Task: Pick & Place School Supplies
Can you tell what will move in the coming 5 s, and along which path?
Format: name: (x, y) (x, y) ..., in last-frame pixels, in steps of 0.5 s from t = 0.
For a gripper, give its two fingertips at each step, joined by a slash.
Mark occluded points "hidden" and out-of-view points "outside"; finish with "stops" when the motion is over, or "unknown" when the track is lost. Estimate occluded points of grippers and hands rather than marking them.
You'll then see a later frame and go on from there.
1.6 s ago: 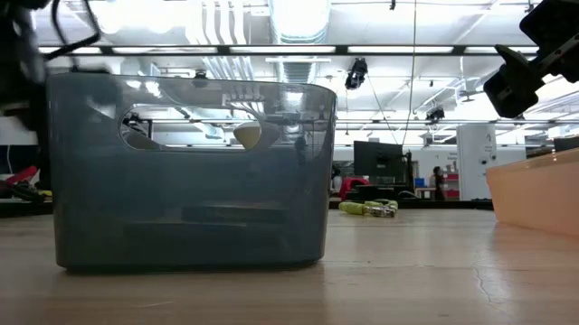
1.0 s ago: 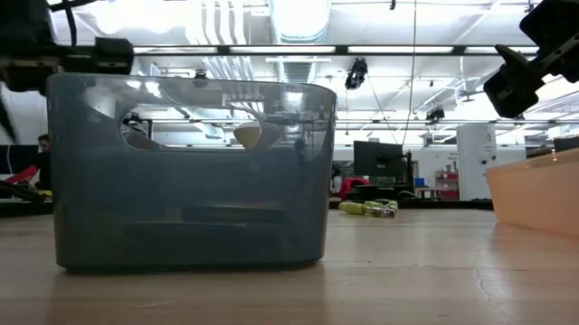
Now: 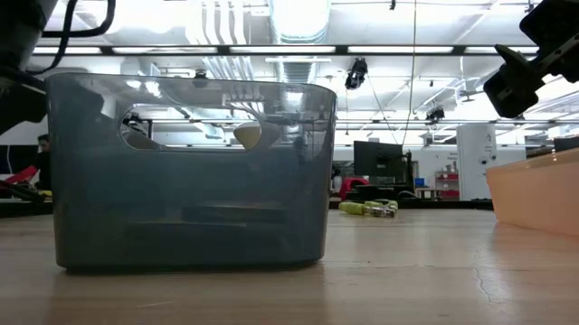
robot's left gripper: outside outside/(5, 161) (45, 168)/(27, 162) (145, 134)/(104, 135) outside outside outside outside outside outside outside

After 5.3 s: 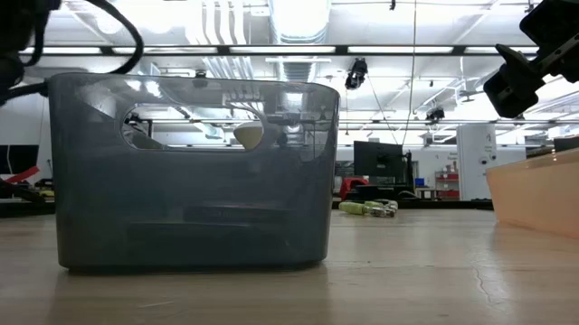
translucent gray plastic bin: (194, 172) (194, 172) (252, 172) stops
yellow Crayola crayon box: hidden (2, 250) (61, 239) stops
robot's left gripper: outside outside (44, 217)/(24, 182) outside (91, 176)/(105, 150) (80, 188)/(93, 159) (69, 183)/(82, 144) (68, 190)/(80, 152) (52, 206)/(63, 170) (68, 212)/(81, 182) (77, 220)/(91, 194)

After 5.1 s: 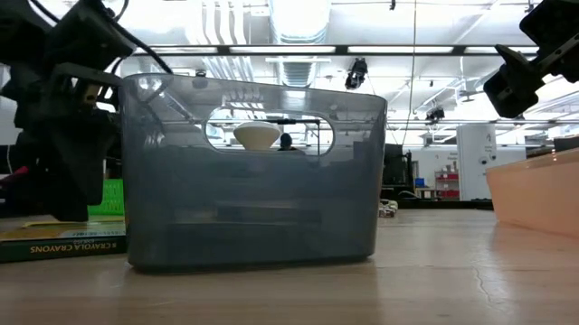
yellow Crayola crayon box: (61, 239) (61, 239) (60, 241) (59, 242) (59, 243) (61, 242) (66, 234) (78, 211) (113, 163) (145, 120) (173, 86)
robot's left gripper: (81, 221)/(94, 195) (73, 240)/(87, 215) (71, 236)/(82, 216) (69, 237)/(72, 232) (71, 235)/(71, 235) (80, 224)/(80, 224) (78, 214)/(78, 214) (86, 180)/(86, 180) (113, 128)/(113, 128) (147, 73)/(147, 73) (154, 56)/(154, 56)

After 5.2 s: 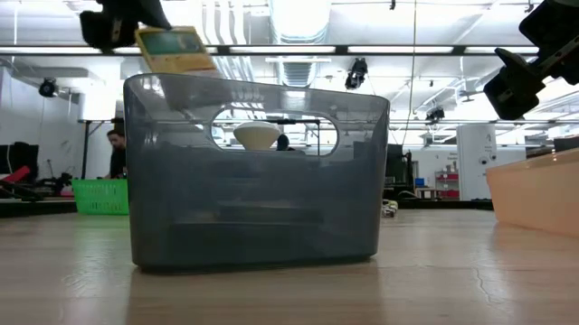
yellow Crayola crayon box: (184, 72) (214, 74) (233, 117) (235, 172) (250, 193) stops
robot's left gripper: (167, 32)/(167, 32) (203, 18)/(203, 18) (222, 46)/(222, 46) (219, 130)/(219, 130) (226, 162)/(228, 158) (224, 160)/(229, 152) (250, 70)/(257, 53) outside outside outside (126, 2)/outside

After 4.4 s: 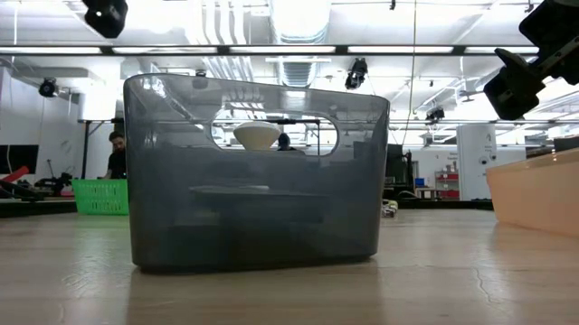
robot's left gripper: outside (130, 6)/outside (113, 4)/outside (112, 21)/outside (121, 68)/(96, 55) (122, 75)/(97, 62) stops
robot's right gripper: (555, 2)/(500, 50) (555, 2)/(501, 50) (554, 3)/(501, 50) (555, 3)/(501, 50) (555, 2)/(500, 50) (554, 4)/(501, 50) (541, 7)/(492, 53) (466, 22)/(449, 58) (436, 6)/(434, 35) (395, 26)/(410, 49) (355, 47)/(373, 62)

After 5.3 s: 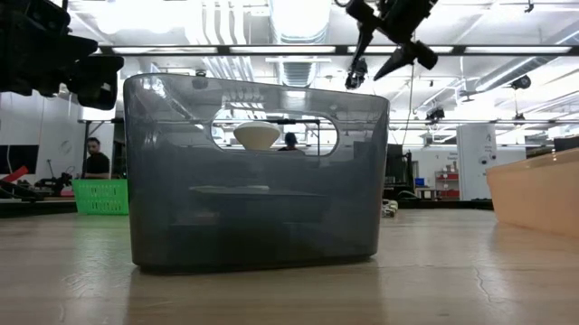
green-handled metal tool: (368, 209) (368, 209) (368, 209) (368, 209) (368, 209) (368, 209) (368, 209) (372, 207) (367, 177) (378, 115) (434, 74)
robot's right gripper: (352, 66)/(372, 79) (361, 118)/(384, 126) (356, 159)/(378, 166) (360, 178)/(381, 183) (361, 195)/(381, 198) (362, 206)/(382, 208) (366, 208)/(382, 209) (371, 208)/(375, 209) (364, 174)/(369, 175) (371, 107)/(375, 109) (410, 74)/(416, 76)

